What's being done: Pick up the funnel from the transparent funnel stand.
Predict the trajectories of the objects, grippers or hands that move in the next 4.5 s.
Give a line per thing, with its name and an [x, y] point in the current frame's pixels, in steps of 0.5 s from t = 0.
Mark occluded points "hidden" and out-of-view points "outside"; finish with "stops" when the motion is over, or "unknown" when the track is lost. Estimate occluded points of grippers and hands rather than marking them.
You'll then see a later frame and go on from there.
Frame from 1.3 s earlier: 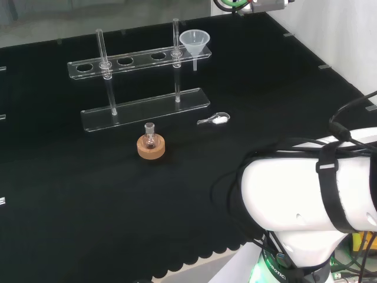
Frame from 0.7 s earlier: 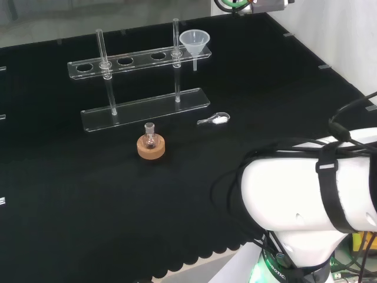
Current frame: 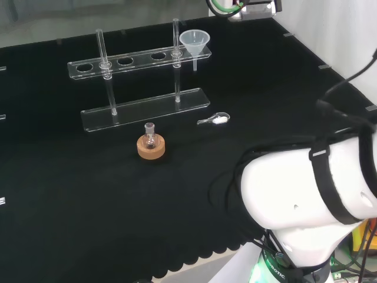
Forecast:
robot's hand: outside outside outside outside [187, 9] [187, 29] [195, 38] [195, 40] [197, 41] [200, 38]

